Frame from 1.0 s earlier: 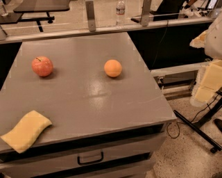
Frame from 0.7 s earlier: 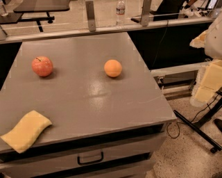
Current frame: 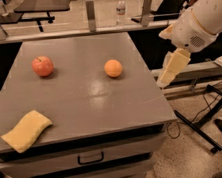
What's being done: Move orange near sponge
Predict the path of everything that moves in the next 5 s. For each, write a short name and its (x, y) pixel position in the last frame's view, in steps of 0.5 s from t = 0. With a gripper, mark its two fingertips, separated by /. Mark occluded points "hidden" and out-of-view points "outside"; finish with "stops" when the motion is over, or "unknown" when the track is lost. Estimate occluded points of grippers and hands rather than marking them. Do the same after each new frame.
orange: (113, 68) (113, 68) (113, 68) (113, 68) (113, 68) (111, 69) (102, 68) (87, 72) (63, 85) (54, 94) (51, 103)
robot gripper with yellow fingers: (161, 86)/(160, 35) (140, 76)/(142, 33) (127, 74)/(131, 37) (119, 78)/(123, 44) (112, 81)/(116, 52) (107, 79)/(108, 61) (99, 78)/(97, 63) (84, 82)/(81, 66) (62, 97)/(57, 78) (54, 106)/(47, 87) (52, 118)/(40, 95)

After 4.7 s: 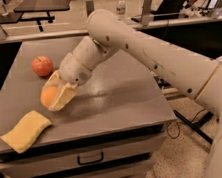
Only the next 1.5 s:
orange: (51, 97) (50, 106) (50, 109) (51, 109)
robot gripper with yellow fingers: (52, 109)/(43, 90) (52, 122)/(38, 98) (59, 126)/(38, 92) (66, 126)/(40, 83)

